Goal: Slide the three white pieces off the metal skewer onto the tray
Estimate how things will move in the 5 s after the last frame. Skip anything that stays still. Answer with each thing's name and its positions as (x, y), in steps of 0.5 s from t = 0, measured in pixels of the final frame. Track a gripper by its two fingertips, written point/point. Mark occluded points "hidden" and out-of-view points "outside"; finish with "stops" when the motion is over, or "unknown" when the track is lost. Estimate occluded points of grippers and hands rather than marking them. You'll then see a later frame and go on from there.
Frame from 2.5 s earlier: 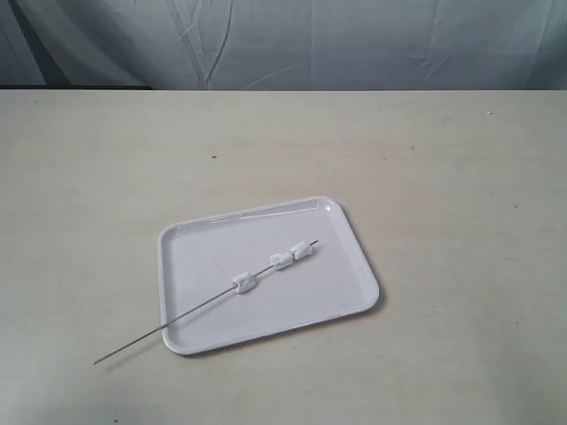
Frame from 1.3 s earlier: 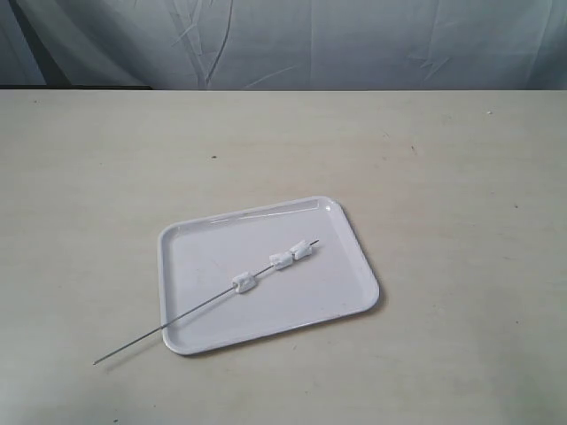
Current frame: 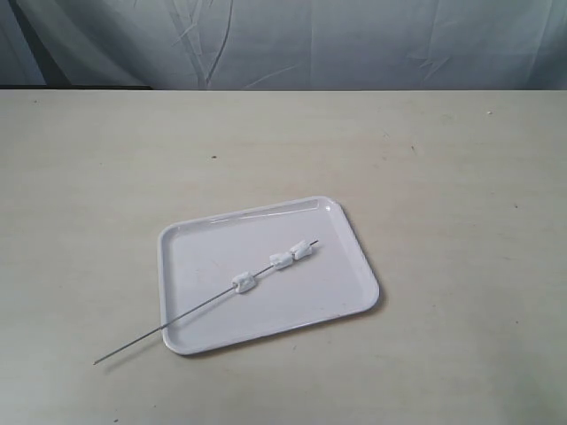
metal skewer: (206, 302) (206, 302) (206, 302) (206, 302) (206, 302) (206, 302) (206, 302) (202, 302) (186, 316) (211, 346) (250, 349)
white piece: (301, 251) (301, 251) (301, 251) (301, 251) (301, 251) (301, 251) (301, 251) (297, 244) (283, 235) (284, 253) (293, 250)
white piece: (282, 260) (282, 260) (282, 260) (282, 260) (282, 260) (282, 260) (282, 260) (278, 255) (268, 248) (271, 270) (285, 268)
white piece: (244, 282) (244, 282) (244, 282) (244, 282) (244, 282) (244, 282) (244, 282) (240, 279) (228, 282) (240, 311) (264, 317)
robot's left gripper: outside outside outside (97, 222)/(107, 223) (110, 262)/(111, 263) (191, 260)/(208, 273) (198, 300)/(211, 318) (203, 316)/(204, 318) (197, 316)/(198, 317) (184, 373)/(185, 374) (255, 360)/(256, 360)
robot's right gripper: outside outside outside outside outside (474, 235)/(476, 235) (443, 230)/(467, 231) (443, 224)/(467, 225) (413, 201)/(434, 215) (359, 236)/(379, 251) (293, 227)/(318, 239)

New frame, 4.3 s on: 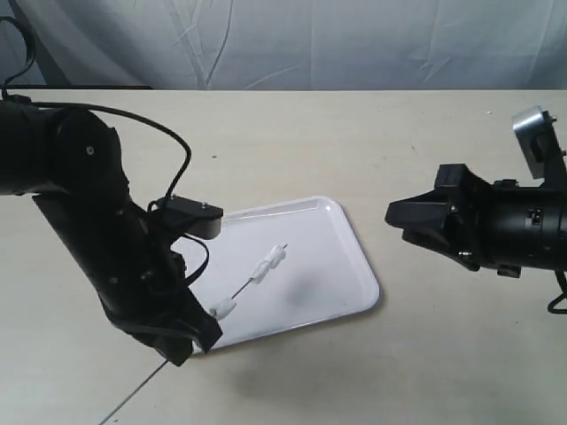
metal skewer: (184, 344) (251, 349) (250, 350) (249, 350) (245, 349) (246, 352) (247, 355) (249, 356) (250, 357) (248, 368) (242, 384)
white piece: (276, 256) (297, 250) (289, 249) (280, 249) (270, 248) (273, 252) (275, 255) (277, 257) (279, 255) (286, 250) (294, 245)
white piece: (260, 271) (288, 268) (281, 269) (274, 269) (267, 267) (269, 270) (271, 274) (273, 275) (275, 273) (282, 268) (291, 263)
white piece: (222, 308) (266, 316) (262, 318) (259, 320) (254, 316) (256, 319) (258, 322) (259, 323) (261, 324) (257, 337) (250, 357)
robot's left gripper: (184, 359)/(185, 360) (247, 379)/(249, 379) (243, 365)/(245, 365) (249, 390)/(251, 390) (250, 383)/(251, 383) (252, 388)/(254, 387) (253, 393)/(254, 393) (253, 393)/(254, 393) (254, 394)/(255, 394) outside outside
robot's right gripper: (385, 211)/(402, 229) (324, 242)/(348, 255) (244, 208)/(270, 220) (248, 218)/(281, 230) (247, 239)/(279, 255) (248, 254)/(280, 269) (255, 259)/(273, 267) (256, 259)/(272, 267) (260, 256)/(275, 263) (270, 247)/(285, 254) (284, 237)/(299, 242)

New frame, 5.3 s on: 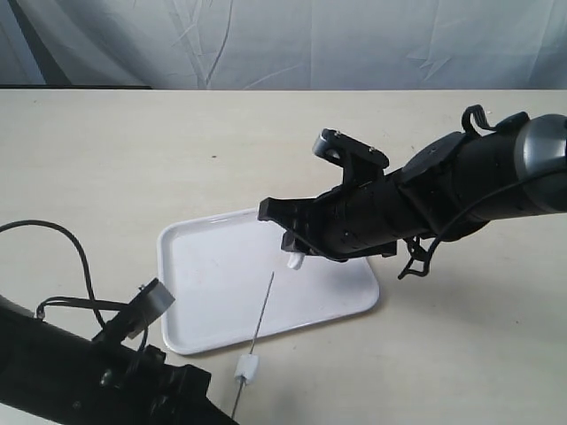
metal skewer: (239, 394) (240, 375) (240, 356) (242, 341) (245, 340) (248, 340) (245, 358) (236, 388) (224, 404) (219, 357) (225, 333)
white piece: (299, 243) (268, 238) (237, 234) (212, 230) stops
white piece: (296, 259) hidden hidden hidden hidden hidden hidden hidden (282, 291) stops
white piece: (246, 368) (246, 345) (246, 322) (247, 304) (250, 303) (253, 303) hidden hidden (256, 260) (237, 263) hidden
robot's left gripper: outside outside (251, 374)/(252, 374) (251, 369)/(252, 368) (254, 366)/(255, 366) (258, 370)/(260, 369) (259, 372)/(261, 372) outside outside (229, 392)/(231, 391) (231, 336)/(232, 335)
robot's right gripper: (283, 242)/(299, 247) (264, 248)/(302, 259) (234, 270)/(271, 286) (229, 291)/(255, 302) (226, 303)/(254, 313) (232, 309)/(250, 314) (235, 308)/(250, 312) (246, 287)/(260, 290) (245, 243)/(262, 245) (238, 245)/(269, 247) (285, 234)/(318, 226)

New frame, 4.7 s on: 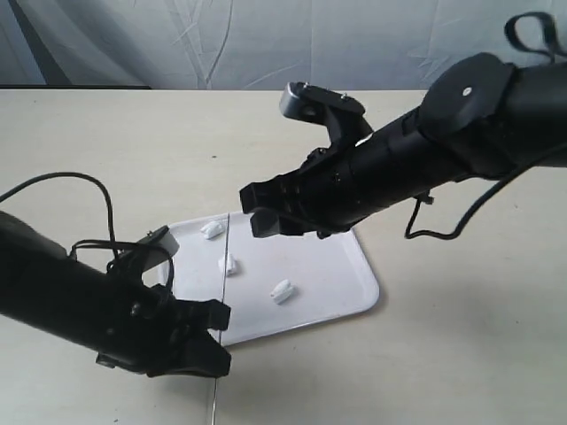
metal skewer: (220, 337) (229, 331) (238, 324) (260, 324) (277, 328) stops
robot's left gripper: (228, 369)/(230, 369) (245, 324)/(246, 324) (256, 317)/(257, 316) (251, 321)/(263, 316) (229, 202)/(229, 202) outside outside outside stops
robot's right gripper: (252, 227)/(283, 225) (295, 229)/(329, 219) (316, 228)/(352, 216) (320, 231)/(355, 218) (337, 214)/(372, 197) (337, 182)/(372, 166) (563, 171)/outside outside outside outside outside

